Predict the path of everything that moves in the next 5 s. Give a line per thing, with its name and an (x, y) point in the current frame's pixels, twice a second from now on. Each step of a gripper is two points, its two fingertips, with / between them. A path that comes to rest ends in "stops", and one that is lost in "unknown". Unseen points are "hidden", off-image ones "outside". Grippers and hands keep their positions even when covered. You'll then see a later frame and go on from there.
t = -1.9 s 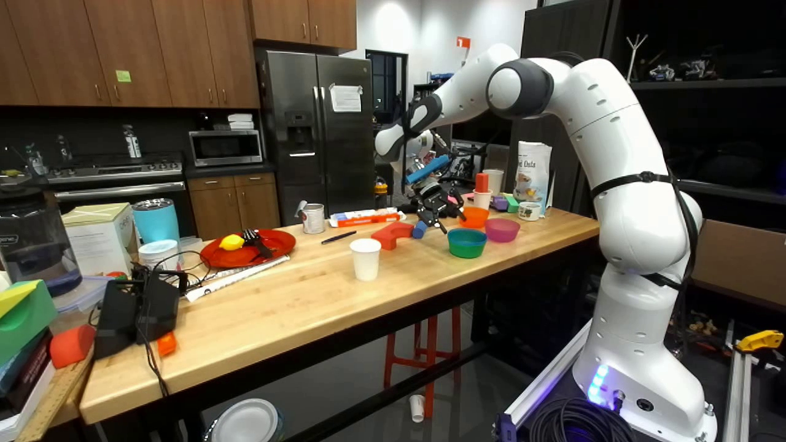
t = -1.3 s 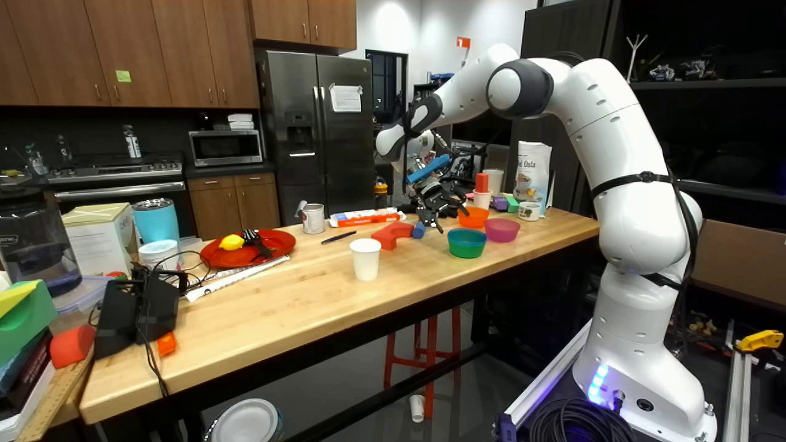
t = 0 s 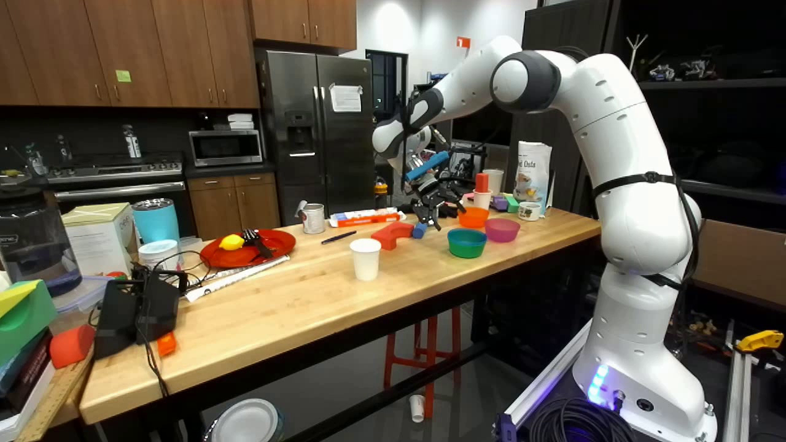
green bowl: (467, 243) (467, 243) (467, 243) (467, 243) (464, 244) (461, 244) (463, 240) (476, 223) (492, 208) (502, 212) (516, 222)
gripper: (466, 214)/(442, 230) (462, 226)/(439, 241) (460, 232)/(437, 245) (459, 234)/(436, 247) (455, 241)/(442, 248) (447, 246)/(446, 247) (448, 246)/(446, 246) (462, 225)/(461, 226) (480, 213)/(478, 214) (483, 216)/(481, 217) (499, 227)/(497, 228)

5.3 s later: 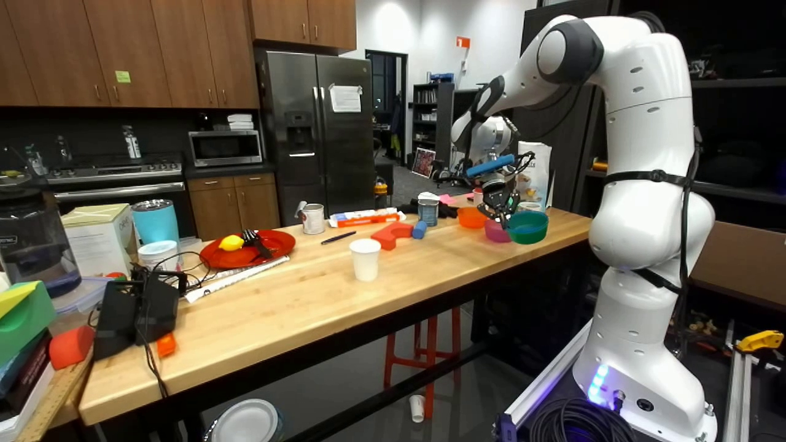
green bowl: (527, 227) (534, 224) (541, 220) (545, 214) (540, 195) (521, 208) (518, 216) (518, 215) (516, 210) (512, 204) (510, 203)
gripper: (508, 229)/(506, 230) (516, 225)/(514, 226) (516, 227)/(514, 227) (532, 214)/(530, 214) (529, 191)/(527, 191) (503, 205)/(501, 205) (502, 216)/(500, 216) (503, 214)/(501, 214) (503, 209)/(501, 209) (495, 199)/(493, 199) (494, 198)/(492, 198)

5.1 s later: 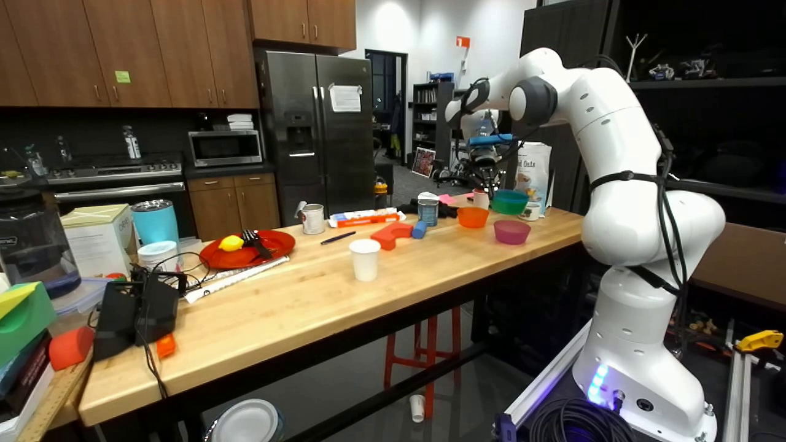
green bowl: (510, 203) (515, 207) (522, 205) (522, 204) (519, 206) (515, 212) (511, 222) stops
gripper: (495, 199)/(493, 200) (499, 206)/(497, 207) (505, 203)/(503, 203) (505, 202)/(503, 203) (500, 206)/(498, 206) (500, 208)/(498, 209) (507, 208)/(491, 211) (512, 205)/(485, 210) (509, 205)/(482, 210) (506, 211)/(480, 217) (508, 219)/(482, 226)

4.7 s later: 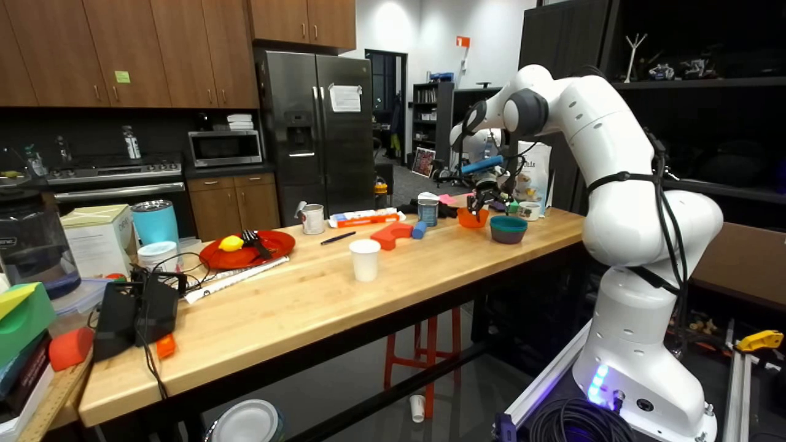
green bowl: (508, 227) (508, 227) (508, 227) (508, 227) (508, 227) (510, 225) (512, 222) (514, 213) (517, 201) (512, 191) (510, 187)
pink bowl: (508, 231) (508, 231) (508, 231) (508, 231) (508, 231) (510, 229) (513, 227) (515, 218) (517, 204) (512, 195) (510, 191)
gripper: (507, 215)/(481, 221) (508, 219)/(482, 226) (503, 223)/(490, 227) (508, 220)/(487, 227) (510, 220)/(485, 229) (506, 227)/(490, 233) (499, 229)/(496, 230) (498, 219)/(496, 220) (502, 203)/(500, 203) (498, 191)/(495, 192) (499, 190)/(496, 191)

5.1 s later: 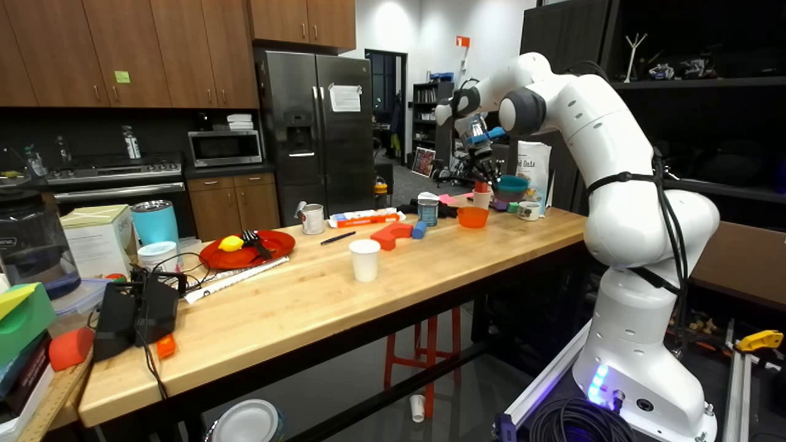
green bowl: (510, 187) (503, 191) (499, 190) (488, 185) (475, 178) (475, 173) (474, 168) (464, 175) (467, 182) (471, 187) (475, 181)
pink bowl: (510, 190) (503, 195) (499, 195) (487, 189) (474, 182) (473, 177) (473, 172) (462, 179) (465, 185) (469, 191) (473, 185)
gripper: (500, 190)/(498, 191) (499, 195)/(497, 196) (497, 195)/(496, 197) (478, 191)/(476, 192) (472, 186)/(471, 188) (472, 176)/(471, 178) (471, 177)/(470, 179) (462, 184)/(461, 186) (463, 196)/(462, 197) (471, 195)/(470, 197) (474, 184)/(474, 186)

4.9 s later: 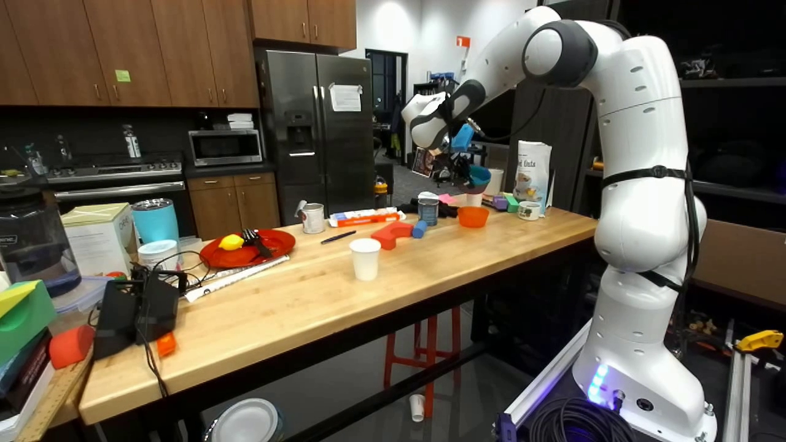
green bowl: (474, 178) (476, 189) (485, 204) (485, 202) (486, 195) (490, 193) (490, 195) (488, 194) (485, 186) (478, 189) (471, 204)
pink bowl: (473, 182) (475, 193) (484, 207) (483, 206) (485, 199) (489, 197) (489, 198) (487, 198) (484, 190) (477, 193) (471, 207)
gripper: (474, 186)/(473, 187) (475, 194)/(474, 196) (483, 210)/(482, 211) (482, 210)/(481, 212) (483, 199)/(482, 201) (487, 202)/(486, 203) (487, 204)/(486, 205) (484, 205)/(482, 207) (481, 196)/(480, 197) (474, 196)/(473, 198) (470, 210)/(469, 211)

